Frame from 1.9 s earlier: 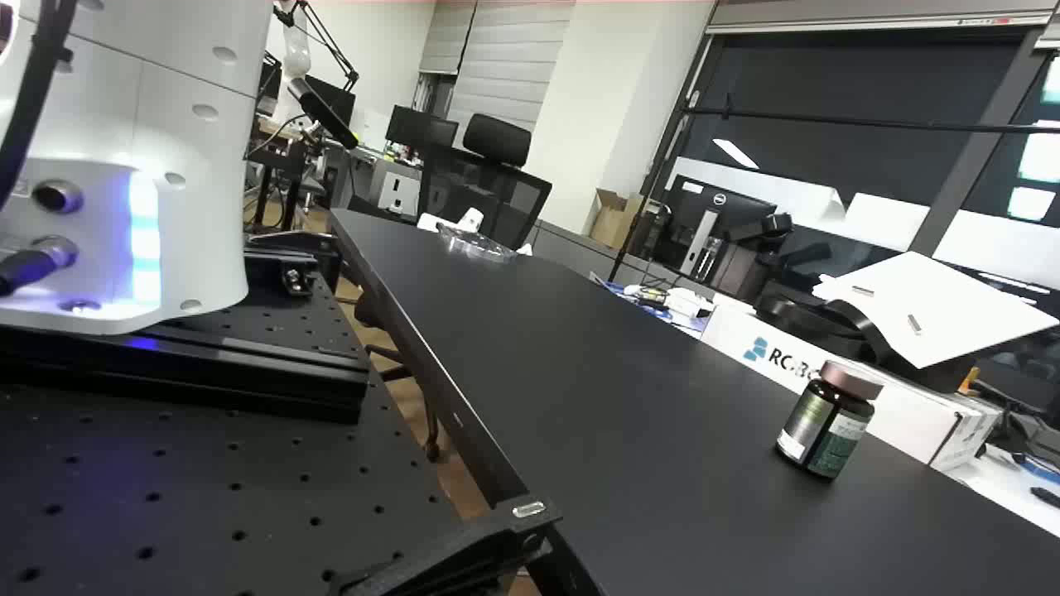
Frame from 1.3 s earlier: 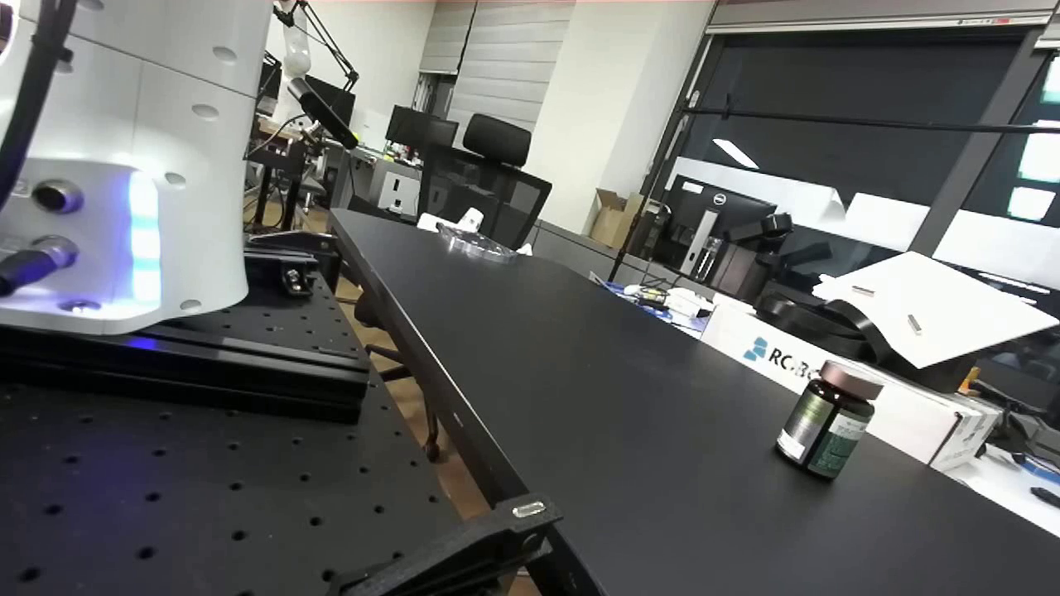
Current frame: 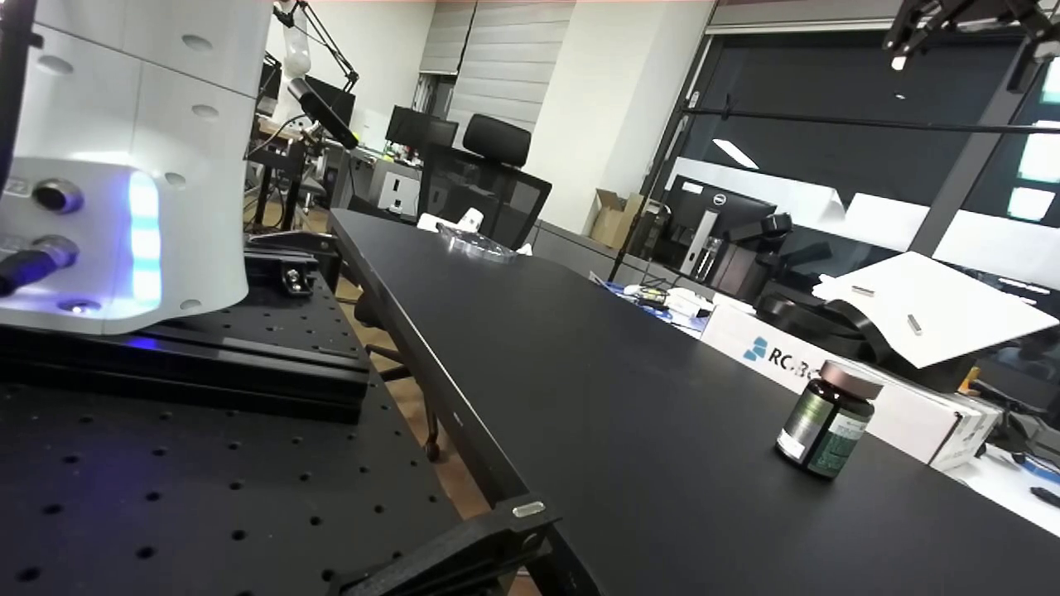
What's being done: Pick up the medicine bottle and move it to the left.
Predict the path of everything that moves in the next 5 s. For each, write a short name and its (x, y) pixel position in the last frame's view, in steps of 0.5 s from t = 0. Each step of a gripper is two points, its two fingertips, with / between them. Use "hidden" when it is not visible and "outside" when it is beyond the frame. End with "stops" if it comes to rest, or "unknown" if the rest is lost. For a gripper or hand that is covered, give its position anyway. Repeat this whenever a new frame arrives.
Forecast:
dark green medicine bottle: (828, 421) (828, 421) (828, 421) (828, 421) (828, 421) (828, 421) (828, 421) (828, 421) (828, 421) (828, 421) (820, 393)
gripper: (1012, 91)/(906, 96) (1048, 225)/(938, 211) (976, 314)/(883, 287) (931, 360)/(848, 327) (940, 391)/(852, 352) (942, 399)/(852, 359) (943, 400)/(852, 360) (941, 401)/(850, 361) (905, 398)/(822, 359) (863, 411)/(808, 381) (853, 387)/(800, 359)

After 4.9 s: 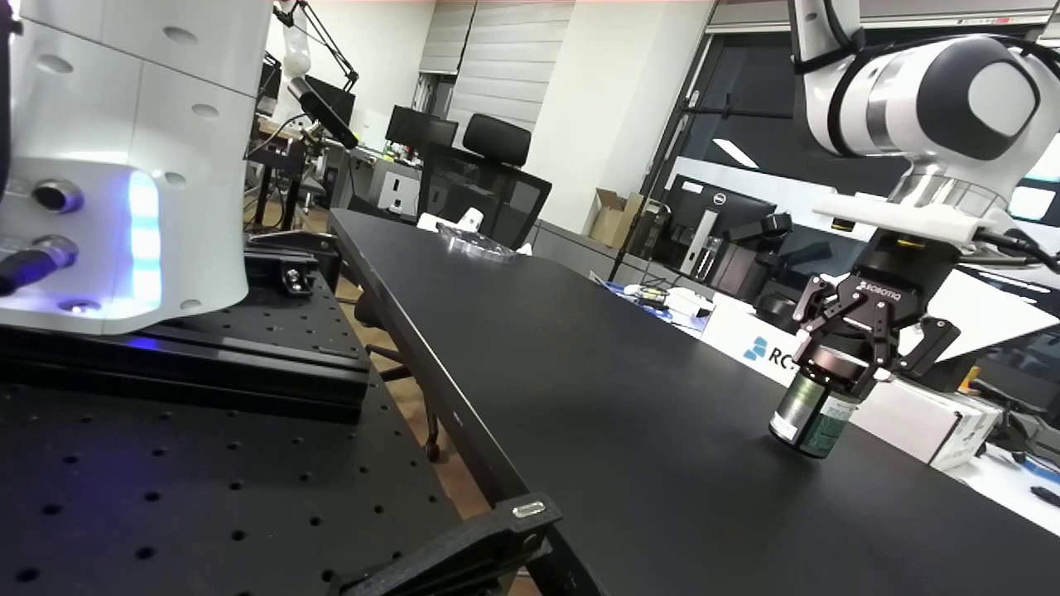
dark green medicine bottle: (820, 402) (821, 334) (771, 302) (734, 283) (729, 285) (725, 291) (718, 299) (704, 314) (699, 325) stops
gripper: (854, 394)/(801, 366) (854, 325)/(800, 303) (825, 283)/(772, 266) (759, 271)/(714, 255) (761, 272)/(715, 255) (762, 281)/(719, 266) (743, 288)/(705, 274) (727, 305)/(690, 291) (723, 317)/(687, 302) (730, 318)/(683, 299) (758, 276)/(705, 259)

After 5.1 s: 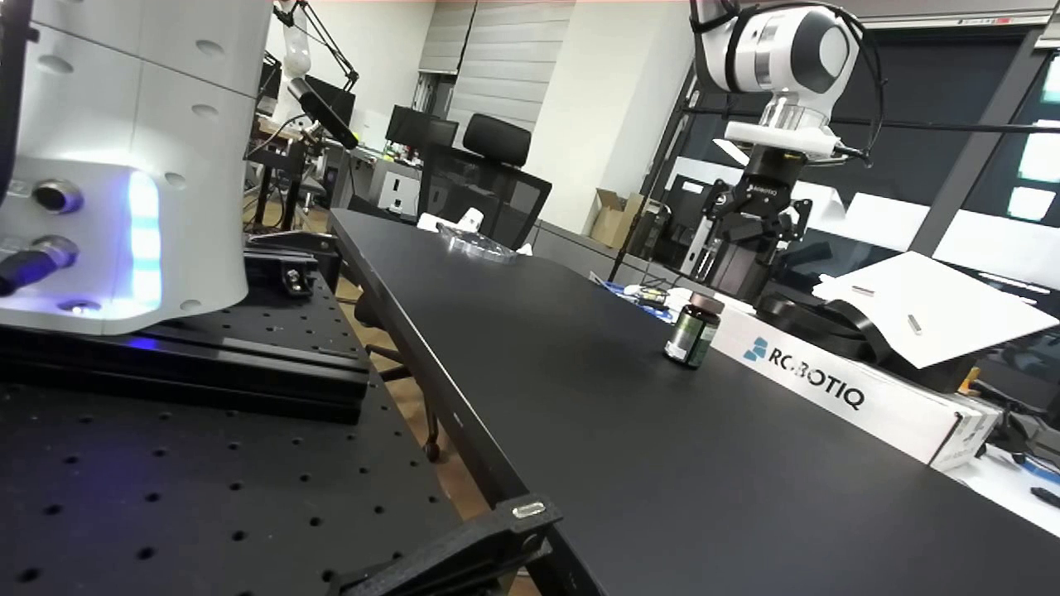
dark green medicine bottle: (694, 331) (694, 331) (694, 331) (694, 331) (699, 331) (687, 308) (673, 245) (624, 226) (555, 224) (545, 228) (539, 228)
gripper: (764, 263)/(710, 246) (771, 250)/(715, 234) (758, 289)/(703, 271) (735, 307)/(683, 287) (726, 317)/(691, 304) (712, 297)/(681, 285) (704, 226)/(672, 217) (644, 210)/(616, 201) (569, 210)/(544, 202) stops

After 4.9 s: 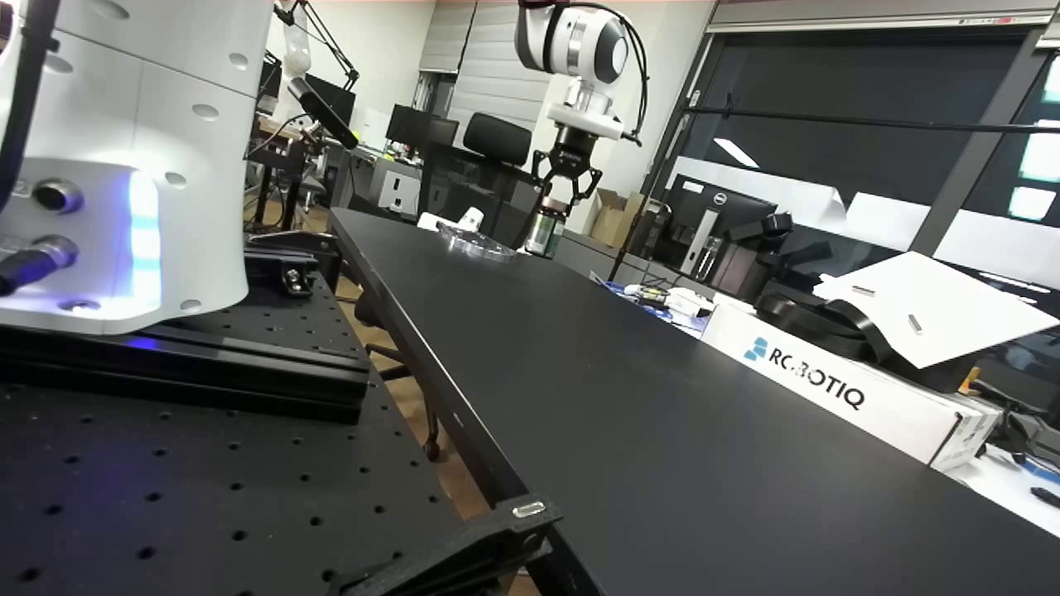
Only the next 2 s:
dark green medicine bottle: (545, 228) (524, 226) (504, 224) stops
gripper: (567, 215)/(541, 207) (550, 214)/(527, 208) (520, 208)/(497, 204) (513, 209)/(491, 205) (522, 194)/(489, 189)

